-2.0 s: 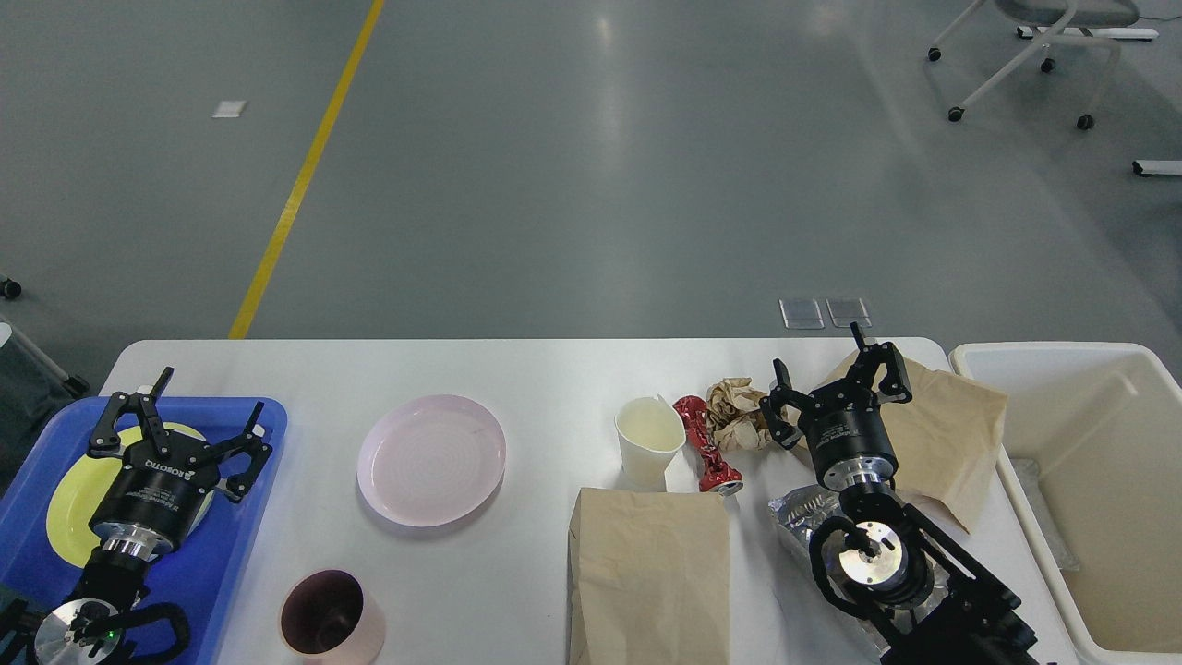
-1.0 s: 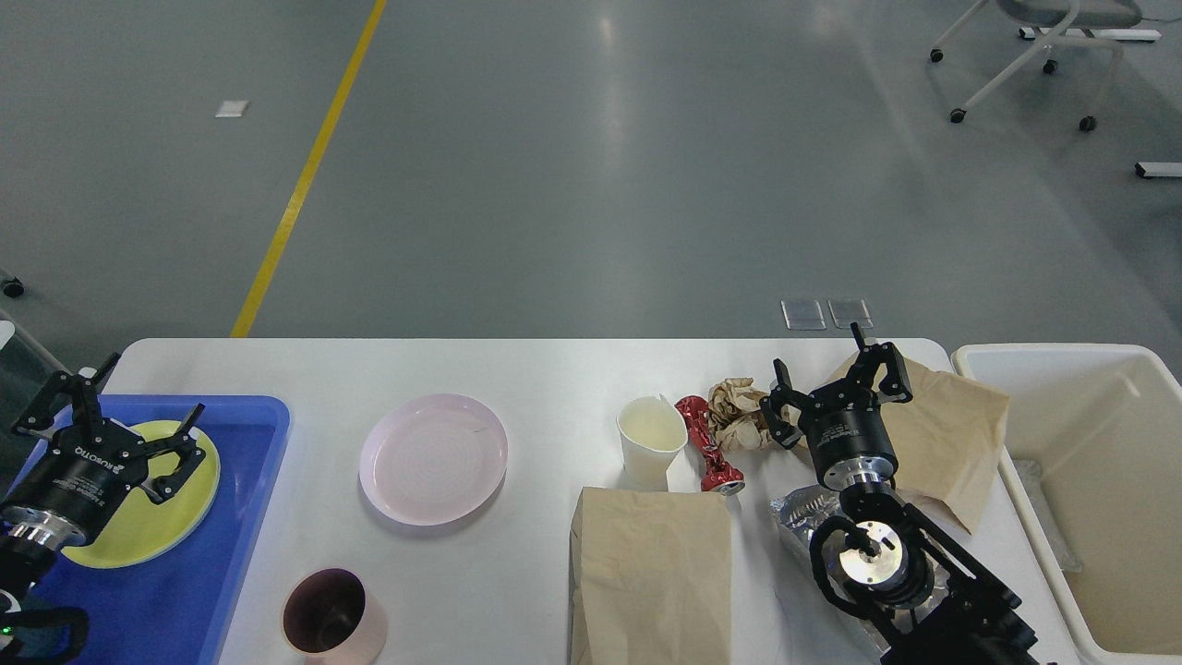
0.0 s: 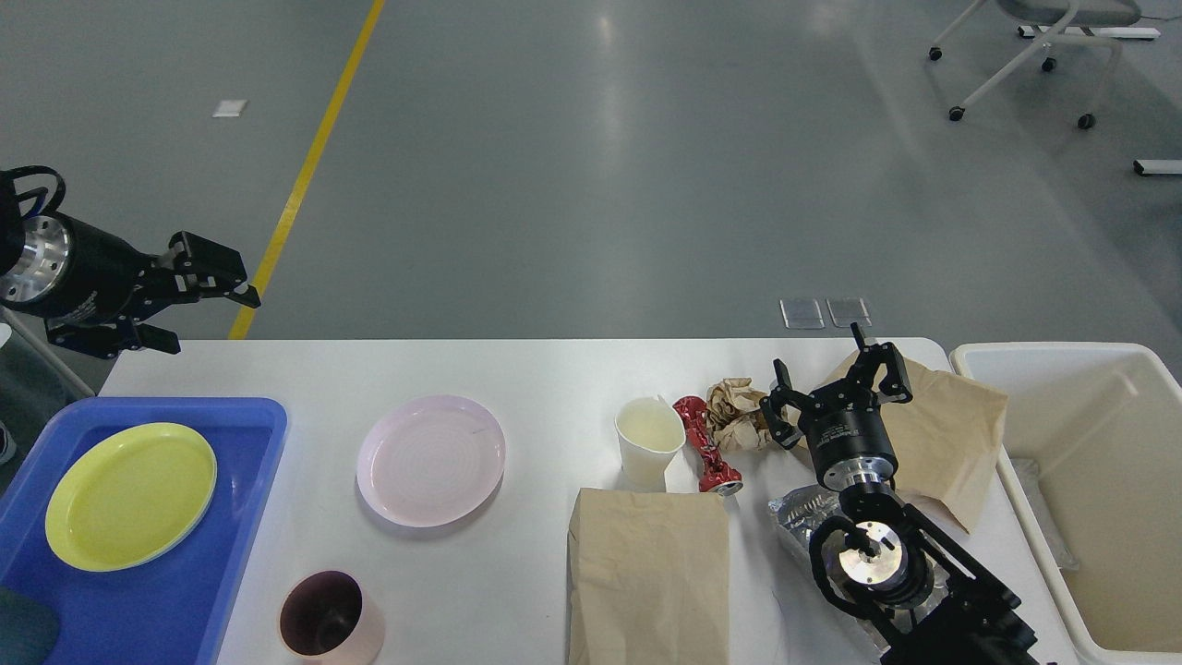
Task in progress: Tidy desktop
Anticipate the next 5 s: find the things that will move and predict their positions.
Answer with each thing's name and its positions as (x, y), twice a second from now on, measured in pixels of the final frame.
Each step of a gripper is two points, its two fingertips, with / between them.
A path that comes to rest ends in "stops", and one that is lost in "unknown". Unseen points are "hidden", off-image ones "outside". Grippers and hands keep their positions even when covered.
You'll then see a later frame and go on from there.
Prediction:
pink mug: (332, 621) (332, 621) (332, 621) (332, 621) (332, 621) (332, 621) (332, 621) (327, 619) (302, 591) (241, 506) (206, 427)
robot's left gripper: (253, 291)/(184, 336) (367, 302)/(266, 310) (399, 373)/(272, 383) (400, 462)/(289, 472) (356, 571)/(266, 574) (337, 595)/(254, 595) (330, 613)/(310, 612) (304, 611)/(304, 611) (279, 589)/(279, 589) (211, 499)/(211, 499) (204, 392)/(204, 392)

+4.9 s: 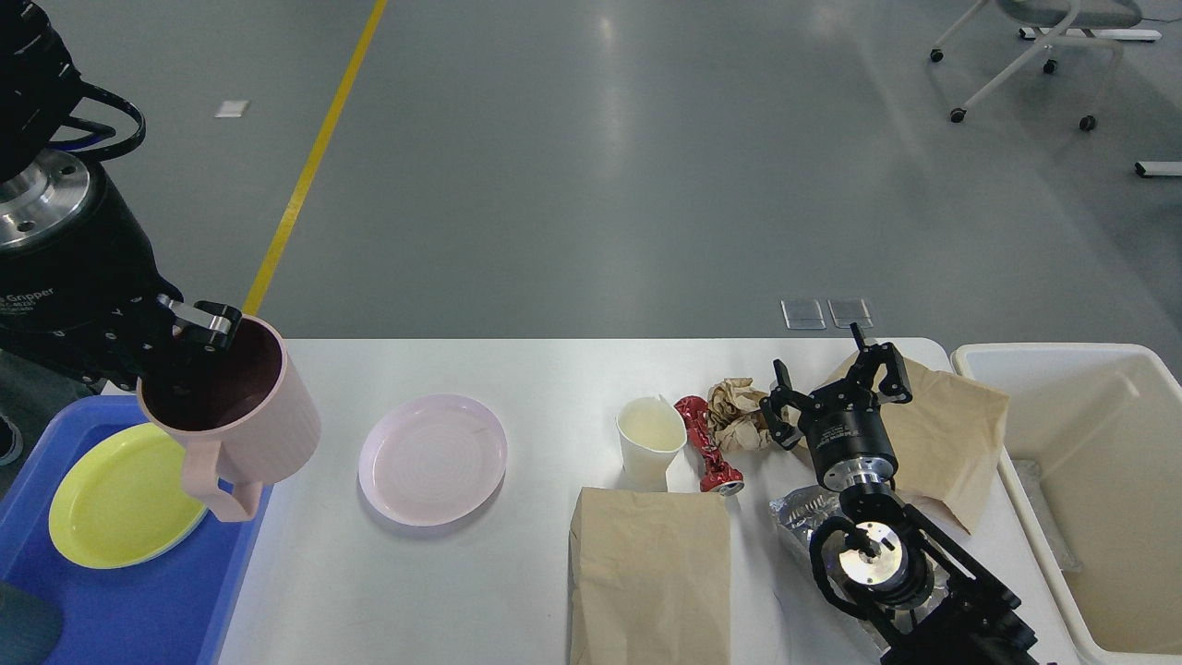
pink mug: (231, 410) (131, 478) (93, 590) (105, 595) (116, 609) (124, 607) stops
robot's left gripper: (210, 393)/(210, 393) (66, 446)/(66, 446) (71, 587)/(71, 587) (72, 594)/(72, 594) (85, 611)/(85, 611) (87, 617)/(72, 622) (136, 584)/(45, 617) (82, 525)/outside (258, 392)/(146, 397) (377, 366)/(256, 371) (389, 367)/(264, 370)

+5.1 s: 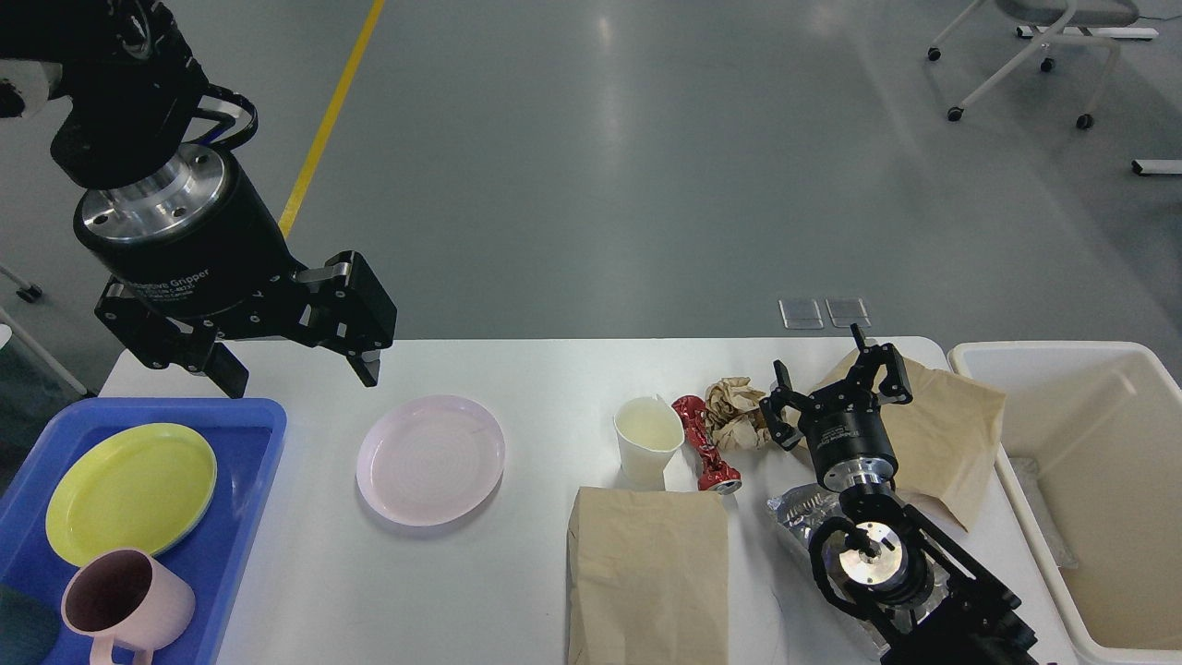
pink plate: (430, 460) (430, 460) (430, 460) (430, 460) (430, 460) (430, 460) (430, 460) (436, 465) (440, 451) (411, 433) (383, 390)
robot's left gripper: (390, 368)/(273, 377) (421, 414)/(341, 440) (410, 469)/(346, 506) (372, 457)/(318, 501) (388, 468)/(356, 499) (389, 482)/(368, 500) (392, 499)/(379, 511) (382, 501)/(380, 504) (383, 496)/(383, 496) (360, 466)/(360, 466) (300, 395)/(300, 395)

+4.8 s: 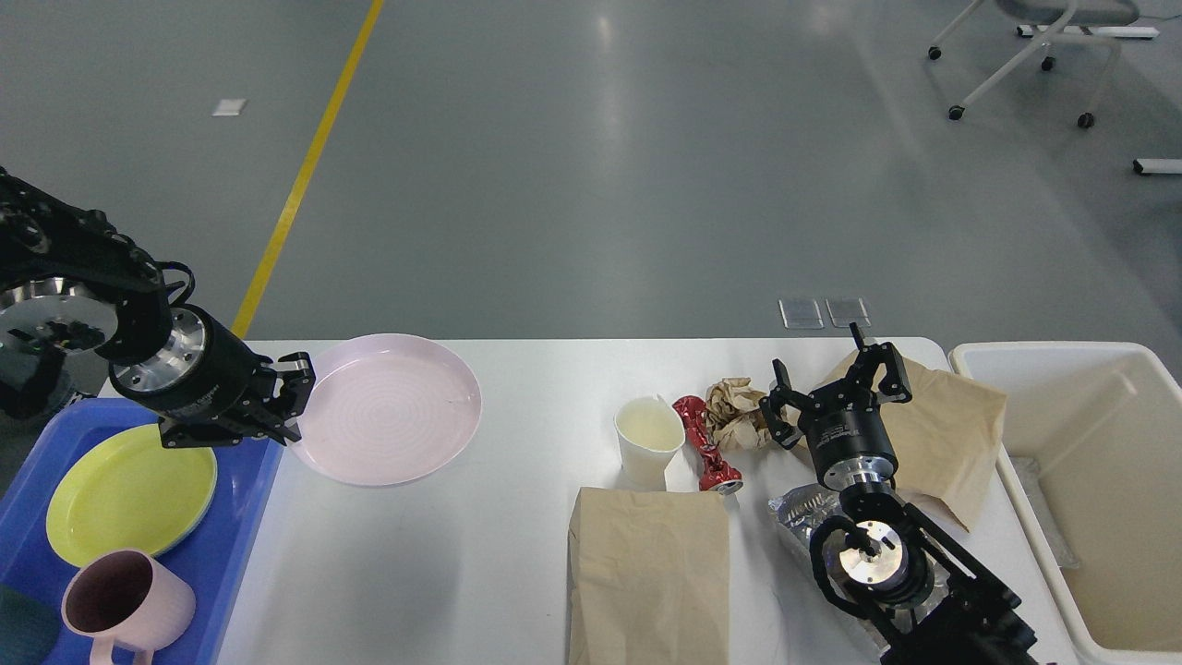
pink plate: (384, 408) (380, 359) (258, 352) (143, 404) (122, 458) (123, 477) (129, 491) stops
robot's left gripper: (307, 434)/(307, 434) (308, 364)/(308, 364) (169, 384)/(169, 384) (53, 474)/(53, 474) (46, 510)/(46, 510) (36, 523)/(36, 523) (63, 488)/outside (53, 437)/outside (127, 307)/(93, 377) (179, 170)/(249, 232) (196, 300)/(273, 340)

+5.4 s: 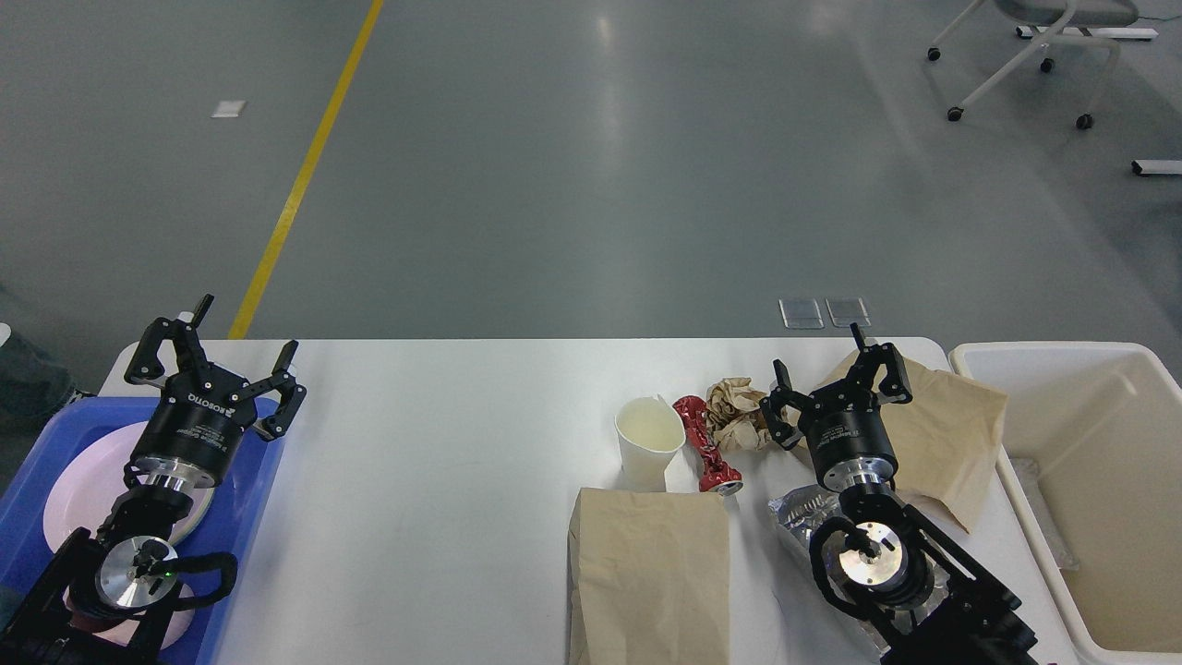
robot's left gripper: (210, 304)/(286, 344) (186, 271)/(264, 313) (200, 280)/(275, 322) (225, 312)/(303, 348) (221, 337)/(303, 367) (204, 329)/(287, 357) stops
robot's right gripper: (853, 327)/(784, 360) (853, 327)/(784, 360) (853, 327)/(784, 360) (853, 327)/(784, 360) (853, 327)/(784, 360) (853, 326)/(784, 359) (853, 326)/(784, 359) (853, 326)/(784, 359) (867, 306)/(795, 338) (962, 252)/(878, 278) (960, 263)/(879, 292)

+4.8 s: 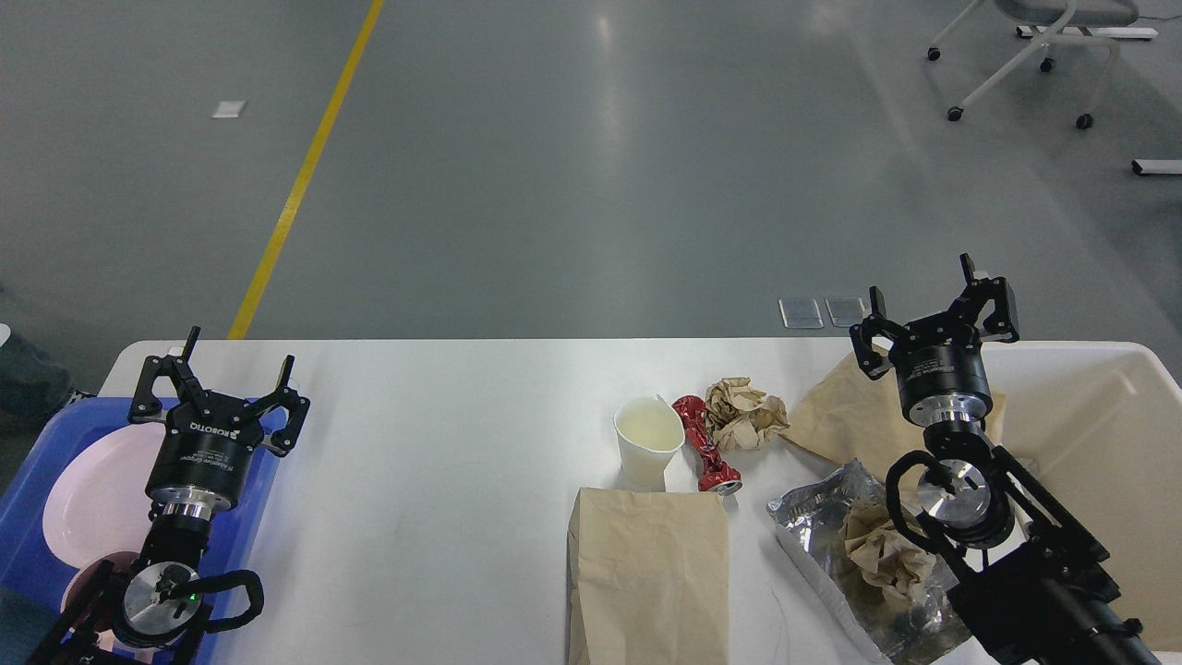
robot's right gripper: (964, 257)/(882, 287) (935, 304)/(860, 337) (928, 333)/(853, 363) (958, 288)/(877, 318) (916, 270)/(854, 320) (861, 221)/(877, 282) (807, 298)/(884, 327) (927, 348)/(1052, 339) (927, 348)/(1052, 351) (987, 383)/(1096, 407) (940, 416)/(1018, 453)

